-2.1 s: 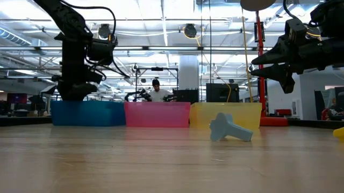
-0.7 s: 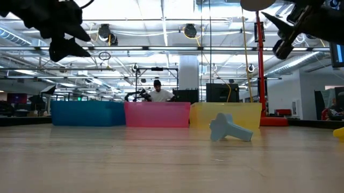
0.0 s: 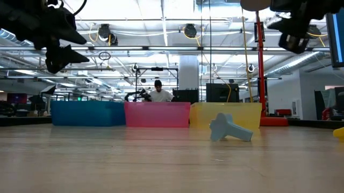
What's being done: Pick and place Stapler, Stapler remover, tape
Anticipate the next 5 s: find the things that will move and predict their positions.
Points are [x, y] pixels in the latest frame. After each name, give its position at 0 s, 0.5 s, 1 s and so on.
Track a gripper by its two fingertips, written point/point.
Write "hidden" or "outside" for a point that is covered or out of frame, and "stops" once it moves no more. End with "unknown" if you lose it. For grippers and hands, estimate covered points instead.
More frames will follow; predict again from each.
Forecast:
yellow staple remover: [342, 134] [342, 134] [342, 134] [342, 134] [342, 134] [342, 134] [342, 134] [317, 115] [286, 91] [253, 67] [210, 41]
robot's left gripper: [89, 60]/[88, 43] [91, 60]/[89, 45] [91, 60]/[88, 45] [91, 60]/[88, 45] [91, 60]/[88, 45] [91, 60]/[88, 45] [91, 60]/[88, 46] [91, 60]/[88, 46] [91, 60]/[88, 45] [103, 32]/[100, 13] [124, 34]/[123, 14]
robot's right gripper: [270, 11]/[267, 28] [334, 54]/outside outside outside outside outside outside outside outside [234, 59]/[239, 66] [200, 37]/[201, 44]

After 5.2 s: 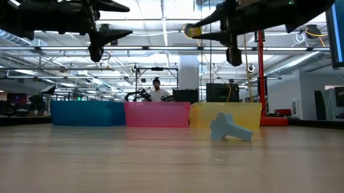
yellow staple remover: [193, 31] [170, 28] [166, 35] [165, 26] [165, 26] [164, 25] [164, 23] [164, 23] [163, 21] [160, 27] [151, 37]
robot's left gripper: [133, 30]/[131, 10] [152, 22]/[152, 2] [156, 30]/[156, 10] [157, 32]/[157, 12] [163, 31]/[163, 11] [174, 29]/[173, 9] [173, 29]/[173, 9] [173, 27]/[173, 15] [172, 24]/[172, 18] [171, 26]/[171, 20] [163, 35]/[163, 30]
robot's right gripper: [192, 30]/[193, 37] [168, 26]/[169, 33] [163, 29]/[165, 36] [162, 24]/[163, 31] [162, 23]/[163, 30] [161, 21]/[162, 28] [161, 20]/[162, 27] [161, 19]/[162, 25] [160, 16]/[161, 23] [160, 14]/[162, 26] [161, 16]/[164, 38]

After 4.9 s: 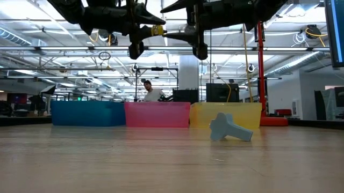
yellow staple remover: [157, 31] [125, 65] [101, 88] hidden hidden hidden hidden hidden hidden hidden hidden
robot's left gripper: [166, 31]/[166, 26] [140, 60]/[141, 57] [105, 89]/[108, 89] [105, 108]/[108, 108] [104, 117]/[108, 117] [105, 109]/[114, 109] [112, 73]/[118, 68] [105, 52]/[107, 43] [101, 45]/[103, 36] [109, 49]/[111, 40] [112, 54]/[115, 45]
robot's right gripper: [160, 13]/[163, 35] [161, 18]/[165, 41] [161, 19]/[165, 42] [161, 19]/[165, 42] [161, 18]/[164, 41] [160, 18]/[164, 40] [169, 8]/[169, 35] [209, 8]/[202, 44] [230, 63]/[225, 86] [235, 81]/[232, 100] [224, 112]/[223, 125]

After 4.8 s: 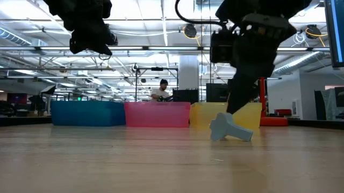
light blue stapler: [229, 128] [228, 128] [222, 126] [197, 83] [174, 29] [167, 7] [167, 6] [167, 5] [167, 4] [164, 7] [158, 34]
robot's left gripper: [112, 55]/[115, 46] [111, 54]/[114, 45] [111, 54]/[114, 45] [111, 54]/[114, 45] [134, 23]/[135, 9] [154, 9]/outside [161, 4]/outside [162, 2]/outside outside outside [157, 21]/[157, 21]
robot's right gripper: [232, 96]/[229, 112] [226, 124]/[226, 134] [221, 126]/[221, 128] [203, 101]/[203, 101] [175, 26]/[175, 26] [171, 11]/[171, 11] [171, 12]/[171, 12] [171, 11]/[171, 11] [171, 11]/[171, 11] [171, 11]/[171, 14] [171, 11]/[171, 25]

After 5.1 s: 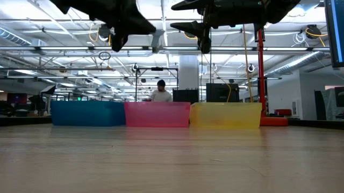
light blue stapler: [157, 41] [154, 70] [160, 100] hidden hidden hidden hidden hidden hidden hidden hidden
robot's left gripper: [156, 31]/[156, 31] [152, 62]/[152, 62] [160, 92]/[160, 92] [163, 106]/[163, 106] [163, 110]/[163, 110] [160, 104]/[163, 105] [133, 53]/[136, 49] [116, 34]/[117, 27] [62, 66]/[58, 55] [2, 86]/outside outside
robot's right gripper: [171, 10]/[171, 25] [171, 11]/[171, 26] [171, 2]/[170, 16] [171, 0]/[170, 15] outside/[170, 13] outside/[170, 13] [189, 6]/[186, 19] [235, 18]/[230, 30] [252, 32]/[248, 44] stops

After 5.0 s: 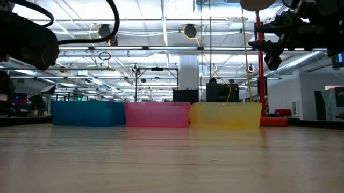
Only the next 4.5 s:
lilac stapler: hidden hidden hidden [1, 137] [117, 54] [156, 71] [159, 101] hidden hidden hidden
robot's left gripper: outside outside outside outside [114, 59]/[114, 59] [154, 70]/[154, 70] [157, 107]/[157, 107] [157, 114]/[158, 114] [153, 106]/[155, 106] [135, 51]/[137, 48]

